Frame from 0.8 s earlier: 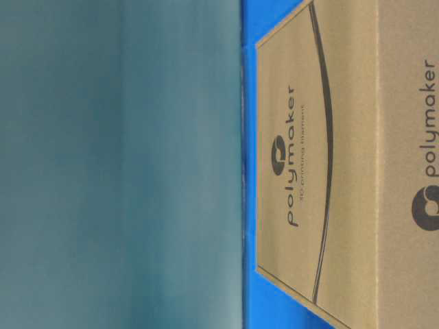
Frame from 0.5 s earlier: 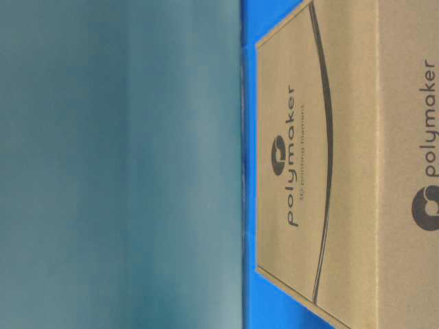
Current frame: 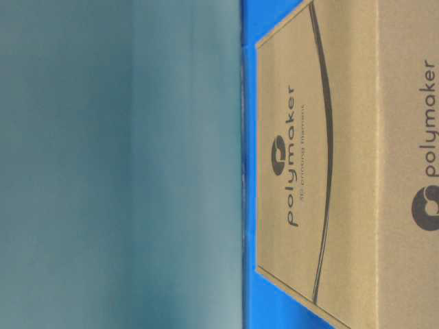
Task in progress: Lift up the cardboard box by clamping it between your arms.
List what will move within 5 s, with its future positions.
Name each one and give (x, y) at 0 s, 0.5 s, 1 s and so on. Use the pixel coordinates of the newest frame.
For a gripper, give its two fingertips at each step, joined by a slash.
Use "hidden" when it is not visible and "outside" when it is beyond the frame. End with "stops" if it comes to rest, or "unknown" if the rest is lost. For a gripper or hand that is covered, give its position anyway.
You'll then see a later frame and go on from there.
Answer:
brown cardboard box: (362, 161) (362, 161) (362, 161) (362, 163) (362, 165) (356, 163) (345, 158) (204, 161) (68, 159) (14, 154) (35, 155)
left gripper: outside outside outside outside (316, 302)/(324, 310) (308, 298)/(317, 309) (296, 292)/(305, 306) (186, 293)/(194, 309) (113, 295)/(120, 312) outside outside
right gripper: outside outside outside outside (321, 22)/(327, 10) (315, 20)/(321, 8) (306, 16)/(312, 4) (193, 18)/(198, 5) (117, 19)/(122, 7) outside outside

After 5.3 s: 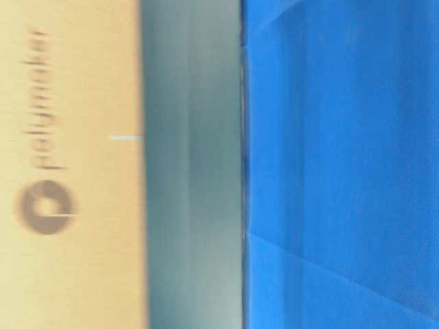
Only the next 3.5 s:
brown cardboard box: (62, 156) (233, 151) (311, 159) (348, 161) (360, 159) stops
left gripper: (72, 291)/(79, 308) (195, 292)/(201, 312) (270, 299)/(278, 317) (306, 297)/(314, 313) (318, 295)/(326, 310) (319, 295)/(327, 310) outside outside
right gripper: (75, 12)/(81, 2) (197, 12)/(202, 2) (266, 24)/(273, 11) (304, 26)/(311, 13) (318, 23)/(325, 10) (320, 22)/(327, 9) outside outside

